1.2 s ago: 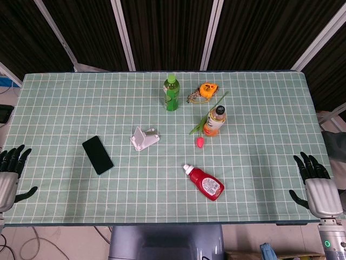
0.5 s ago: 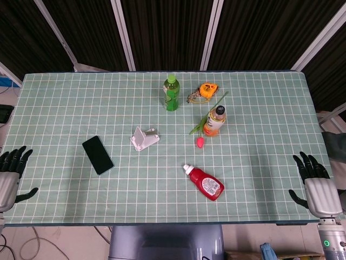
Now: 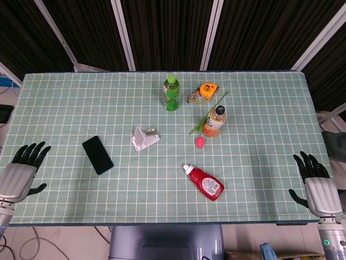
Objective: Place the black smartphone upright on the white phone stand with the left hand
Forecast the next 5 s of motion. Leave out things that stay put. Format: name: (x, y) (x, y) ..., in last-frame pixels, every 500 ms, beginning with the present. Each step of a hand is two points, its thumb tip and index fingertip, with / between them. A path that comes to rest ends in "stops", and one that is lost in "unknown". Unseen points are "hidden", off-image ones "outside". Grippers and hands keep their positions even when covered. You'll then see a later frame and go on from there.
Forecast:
black smartphone: (98, 155) (98, 155) (98, 155) (98, 155) (98, 155) (98, 155) (98, 156) (98, 157) (100, 154) (106, 140) (118, 131)
left robot hand: (47, 184)/(51, 146) (68, 166)/(80, 138) (82, 156)/(96, 140) (87, 156)/(105, 145) (90, 157)/(109, 146) (90, 159)/(111, 147) (90, 159)/(111, 147) (90, 160)/(111, 148) (91, 161)/(109, 144) (105, 151)/(111, 129) (123, 142)/(118, 122)

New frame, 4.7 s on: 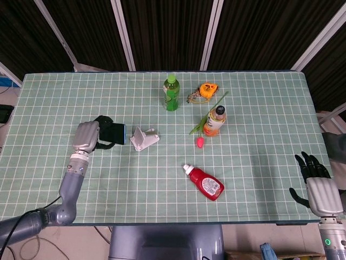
black smartphone: (110, 133) (123, 129) (134, 127) (139, 128) (138, 130) stops
left robot hand: (114, 144)/(112, 122) (129, 140)/(121, 122) (139, 139)/(131, 121) (145, 140)/(137, 123) (144, 141)/(136, 126) (143, 143)/(136, 127) (142, 143)/(135, 127) (140, 141)/(132, 123) (137, 140)/(130, 119) (131, 141)/(123, 116) (117, 145)/(108, 114)

